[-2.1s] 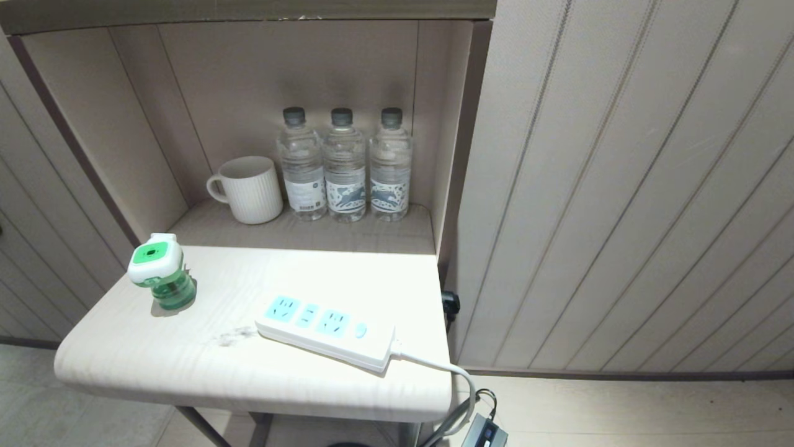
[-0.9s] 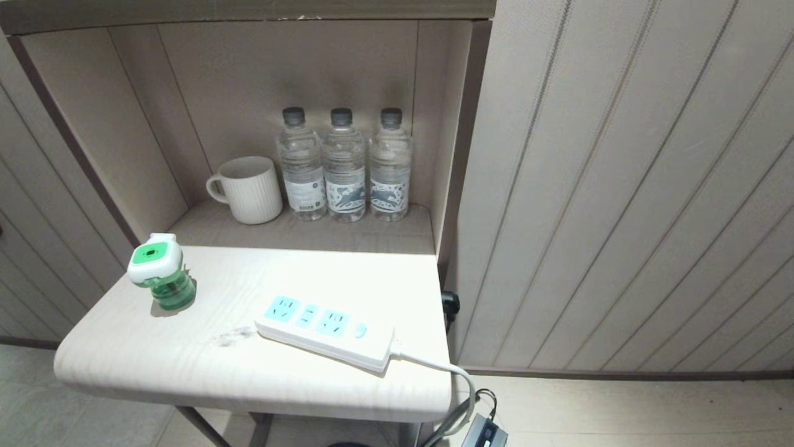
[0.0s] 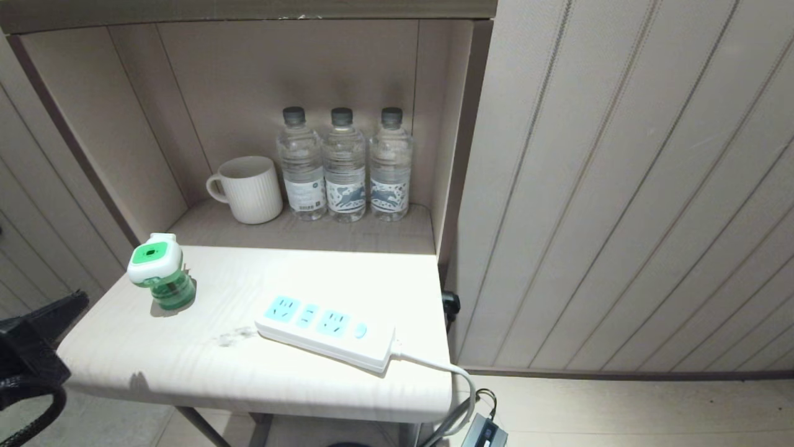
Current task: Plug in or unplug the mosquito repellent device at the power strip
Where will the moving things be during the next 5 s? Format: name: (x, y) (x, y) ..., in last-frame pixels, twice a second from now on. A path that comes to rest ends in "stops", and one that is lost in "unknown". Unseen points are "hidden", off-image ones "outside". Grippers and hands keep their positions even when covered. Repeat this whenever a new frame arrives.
green and white mosquito repellent device: (163, 271) (163, 271) (163, 271) (163, 271) (163, 271) (163, 271) (163, 271) (161, 270) (159, 269) (156, 267) (135, 242)
robot's left gripper: (60, 317) (92, 304) (99, 262) (128, 259) (130, 255) (150, 262) (151, 259) (146, 253) (147, 253) (145, 251) (122, 225)

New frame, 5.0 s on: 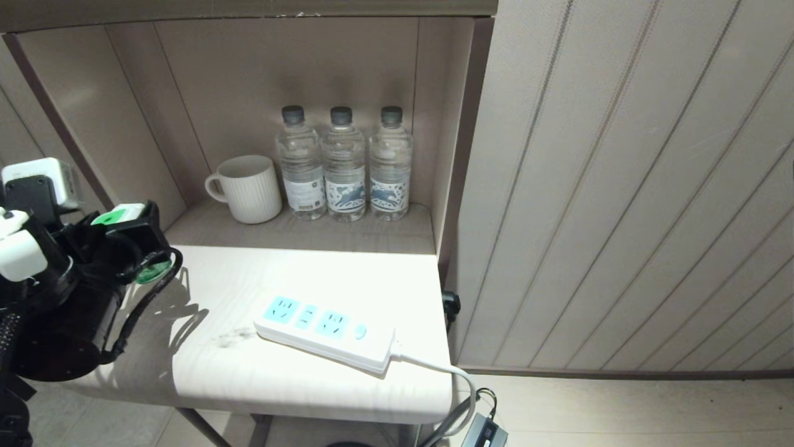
green and white mosquito repellent device: (135, 242) (120, 236) (143, 245) (168, 254) (172, 261) (184, 262) stops
robot's left gripper: (122, 225) (107, 214) (161, 230) (167, 236) (169, 245) (181, 246) (183, 247) (180, 243) (168, 242) (179, 251) (177, 247)

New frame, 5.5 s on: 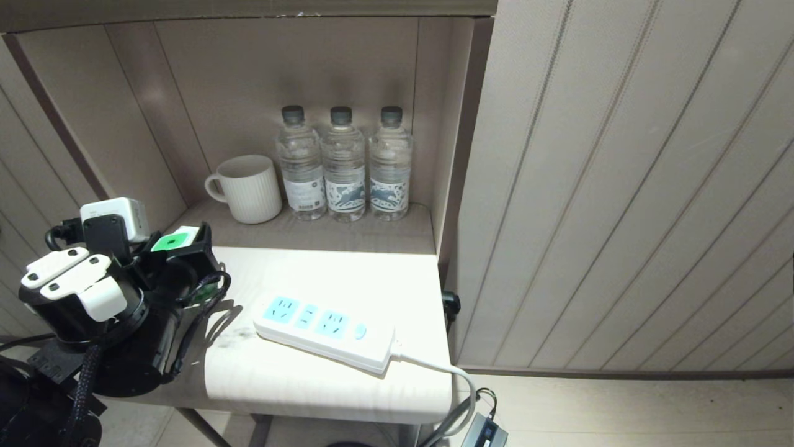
green and white mosquito repellent device: (189, 264) (166, 255) (144, 245) (71, 219) (56, 305) (85, 315) (94, 310) (101, 310) (130, 323) (180, 340) (223, 351)
robot's left gripper: (179, 246) (177, 239) (145, 221) (77, 173) (89, 257) (120, 271) (128, 268) (130, 266) (169, 280) (206, 306) (248, 321)

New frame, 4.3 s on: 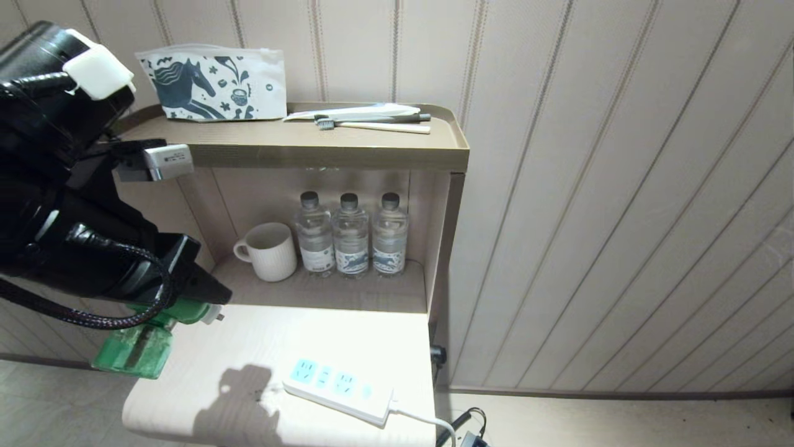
green and white mosquito repellent device: (156, 334) (206, 347) (242, 356) (270, 364) (279, 369) (286, 370) stops
robot's left gripper: (186, 291) (228, 315) (267, 330) (284, 340) (294, 348) (299, 347) (300, 349) stops

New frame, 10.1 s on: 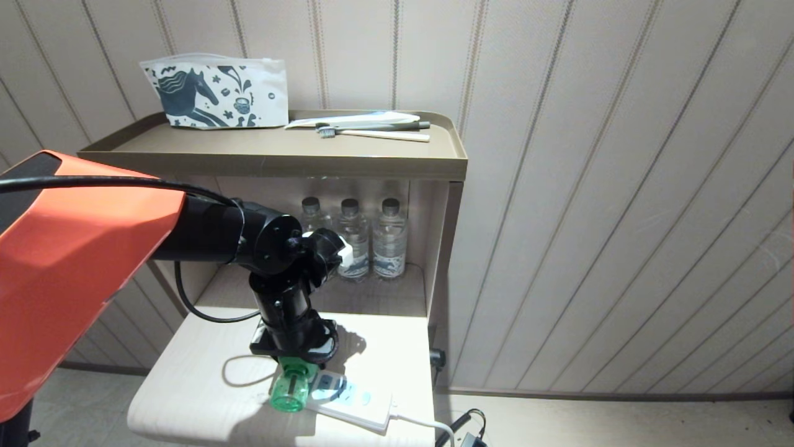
robot's left gripper: (304, 363) (309, 357) (311, 348) (296, 309) (213, 297) outside outside outside outside stops

